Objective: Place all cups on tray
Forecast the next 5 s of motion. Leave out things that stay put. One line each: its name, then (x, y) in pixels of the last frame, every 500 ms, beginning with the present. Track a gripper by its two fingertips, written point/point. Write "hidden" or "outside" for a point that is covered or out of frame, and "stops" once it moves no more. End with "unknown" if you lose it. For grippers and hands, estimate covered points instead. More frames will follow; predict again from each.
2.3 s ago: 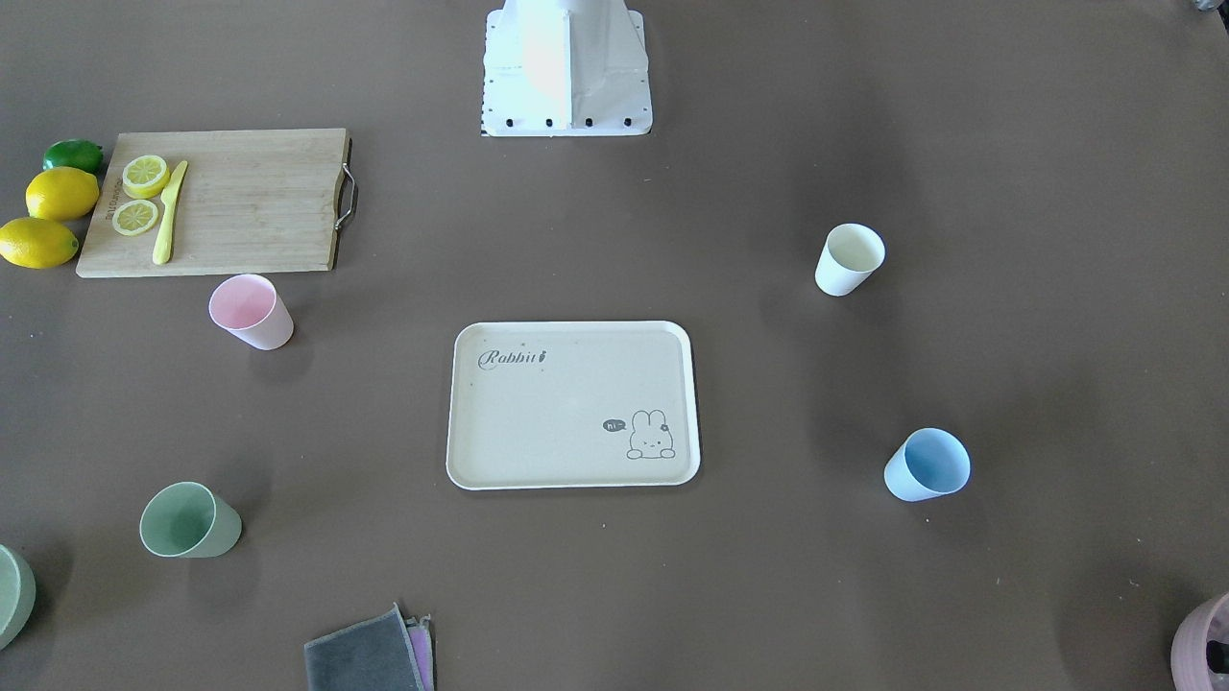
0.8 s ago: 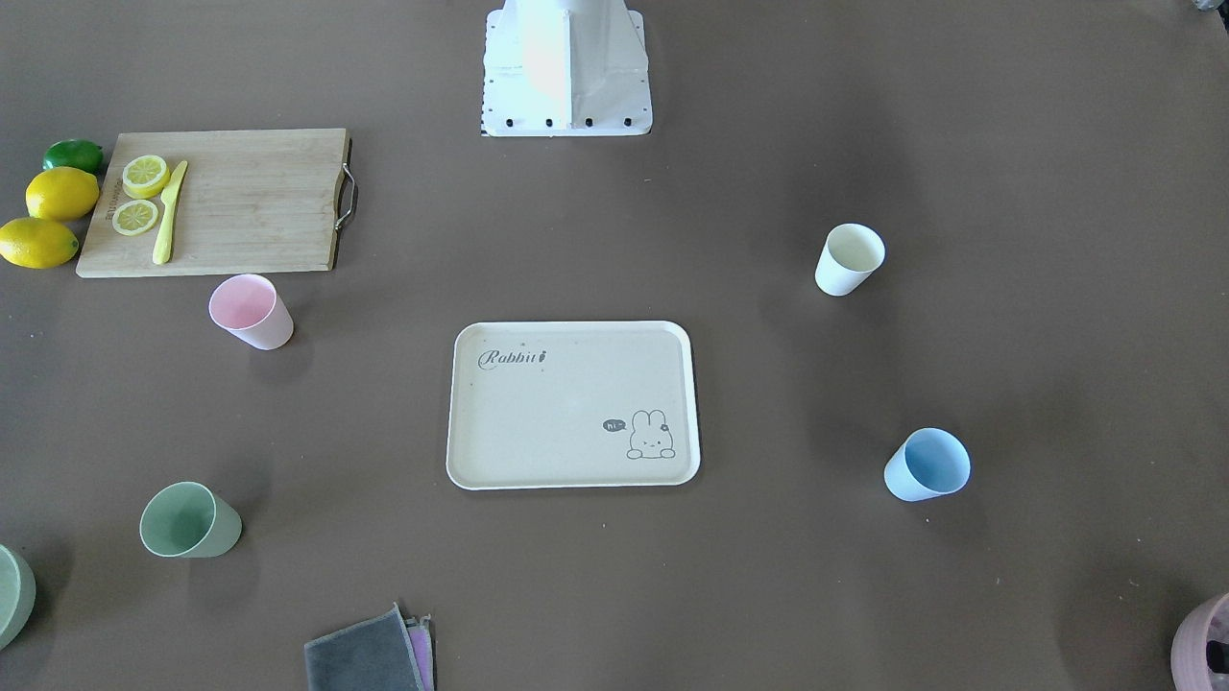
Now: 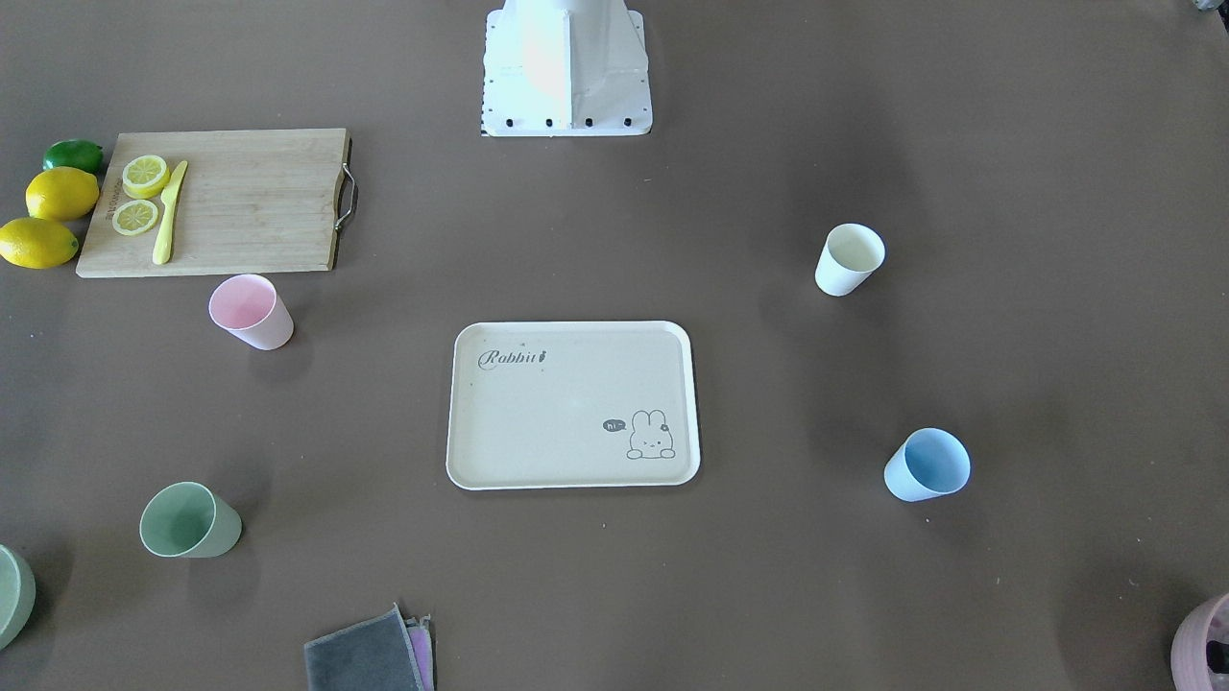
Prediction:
pink cup: (252, 311) (252, 311) (252, 311) (252, 311) (252, 311) (288, 314) (339, 319) (442, 336) (490, 345) (505, 350) (514, 353)
cream cup: (849, 259) (849, 259) (849, 259) (849, 259) (849, 259) (849, 259) (849, 259) (849, 259) (828, 262) (795, 266) (754, 287)
robot's left gripper: outside outside/(1209, 182) (1198, 214)/(1138, 196) (1136, 239)/(1074, 228) (1102, 244)/(1041, 237) (1061, 247)/(998, 244) (974, 247)/(912, 246) (925, 253)/(869, 251) (894, 258)/(862, 258) (849, 259)/(844, 259) (762, 284)/(761, 284)
robot's right gripper: outside outside (159, 280)/(94, 306) (242, 291)/(185, 312) (240, 317)/(194, 331) (231, 314)/(229, 315) (312, 329)/(310, 329) (433, 347)/(431, 348) (471, 351)/(469, 352) (497, 351)/(468, 358) (374, 397)/(300, 416)

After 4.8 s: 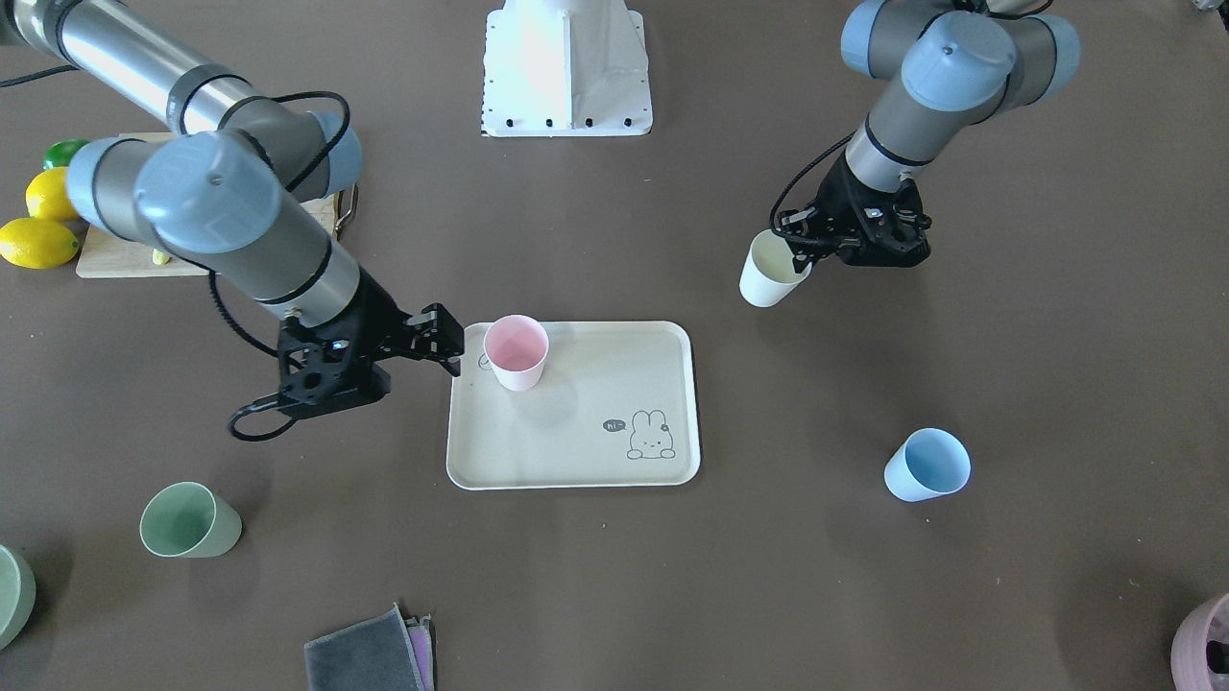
cream cup: (774, 269) (720, 320) (666, 370) (651, 384) stops
green cup: (190, 520) (190, 520) (190, 520) (190, 520) (190, 520) (195, 511) (204, 502) (290, 478) (377, 454) (421, 441) (454, 430)
blue cup: (928, 464) (928, 464) (928, 464) (928, 464) (928, 464) (928, 464) (928, 464) (928, 464) (928, 464) (872, 462) (800, 459)
robot's left gripper: (797, 270)/(796, 270) (700, 331)/(698, 331) (681, 375)/(658, 378) (693, 370)/(626, 377) (697, 368)/(628, 375) (750, 377)/(681, 382) (955, 435)/(879, 429) (1039, 475)/(963, 472) (1019, 480)/(949, 478) (996, 477)/(937, 474) (932, 484)/(916, 484)
robot's right gripper: (451, 372)/(388, 388) (243, 444)/(163, 466) (161, 473)/(81, 491) (165, 492)/(93, 495) (176, 510)/(112, 504) (185, 506)/(146, 500) (180, 499)/(176, 498) (244, 494)/(240, 493) (354, 454)/(351, 454) (414, 437)/(411, 436) (454, 419)/(451, 419)

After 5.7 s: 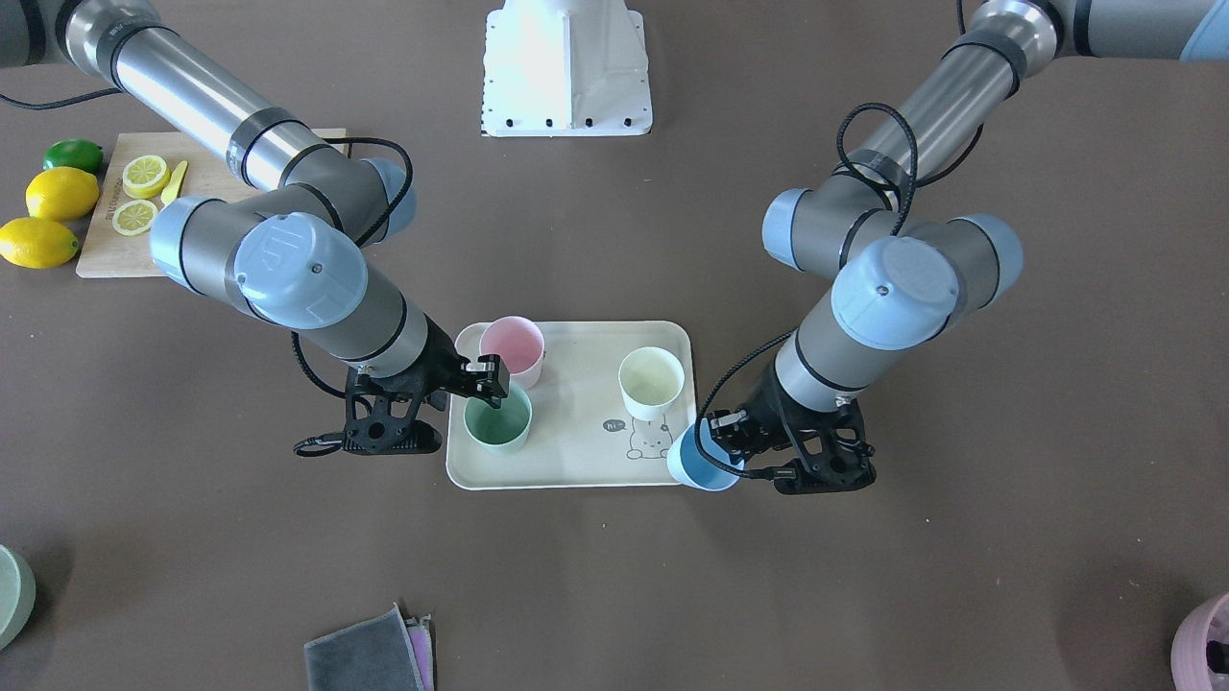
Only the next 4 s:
blue cup: (705, 455) (646, 430) (637, 427) stops
robot's left gripper: (737, 459)/(735, 459) (670, 432)/(668, 432) (793, 447)/(729, 446) (929, 422)/(859, 413) (1098, 374)/(1020, 354) outside/(1165, 290) outside/(1188, 260) stops
robot's right gripper: (494, 402)/(449, 404) (503, 397)/(432, 402) (476, 410)/(403, 413) (362, 435)/(288, 440) (149, 452)/(70, 465) outside outside outside outside

